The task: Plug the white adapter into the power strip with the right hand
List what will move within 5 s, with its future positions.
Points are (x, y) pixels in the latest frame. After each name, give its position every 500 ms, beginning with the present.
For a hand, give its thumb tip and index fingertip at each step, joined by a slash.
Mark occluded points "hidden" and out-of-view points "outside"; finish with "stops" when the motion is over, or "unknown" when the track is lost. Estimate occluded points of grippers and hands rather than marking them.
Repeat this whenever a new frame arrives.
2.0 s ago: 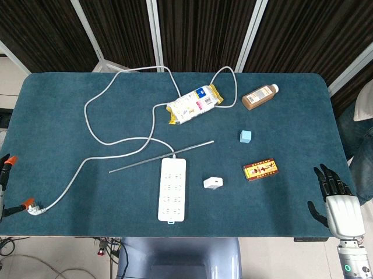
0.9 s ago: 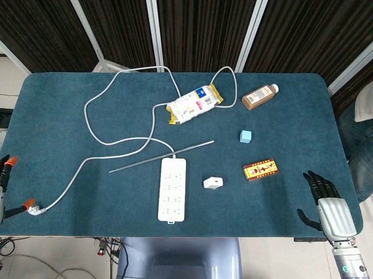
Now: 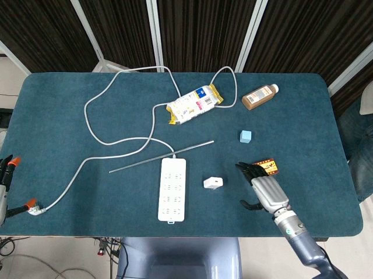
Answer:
white adapter: (213, 183) (213, 183) (213, 183) (213, 183) (213, 183) (213, 183) (212, 183) (210, 181) (205, 178) (191, 173) (185, 171)
right robot hand: (241, 201)/(235, 164) (224, 196)/(217, 162) (215, 195)/(209, 171) (211, 191)/(207, 173) (211, 189)/(208, 175) (210, 188)/(208, 176) (209, 188)/(207, 176) (207, 186)/(205, 174) (202, 184)/(200, 172) (187, 180)/(186, 167) (181, 178)/(181, 165)

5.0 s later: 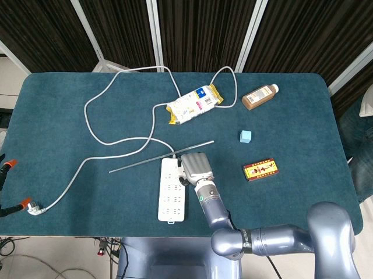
white adapter: (185, 171) (184, 173) (182, 172) (181, 172) (181, 172) (182, 172) (182, 172) (182, 173) (180, 174) (178, 175) (177, 176)
right robot hand: (181, 178)/(181, 165) (180, 180)/(179, 167) (179, 179)/(178, 166) (177, 179)/(176, 166) (177, 179)/(176, 166) (178, 178)/(177, 165) (178, 179)/(177, 166) (178, 179)/(176, 166) (177, 181)/(175, 167) (175, 182)/(173, 169) (174, 182)/(171, 169)

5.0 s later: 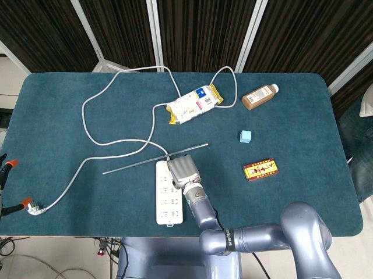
right robot hand: (174, 182)/(171, 169) (174, 182)/(171, 169) (175, 183)/(171, 169) (179, 185)/(169, 162) (184, 188)/(169, 156) (194, 186)/(180, 146) (205, 175)/(200, 149) (209, 167)/(213, 159) (205, 160)/(212, 161) (196, 170)/(199, 172) (186, 186)/(188, 184)

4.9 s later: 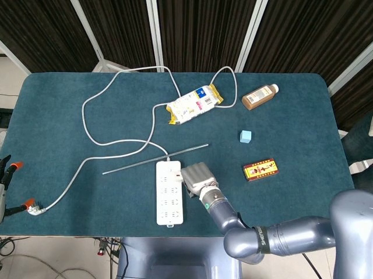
right robot hand: (188, 187)/(190, 185) (180, 183)/(181, 181) (180, 178)/(181, 176) (176, 180)/(177, 177) (174, 180)/(175, 178) (173, 181)/(174, 179) (170, 181)/(171, 178) (169, 180)/(170, 178) (170, 180)/(171, 177) (171, 173)/(173, 170) (198, 158)/(202, 159)

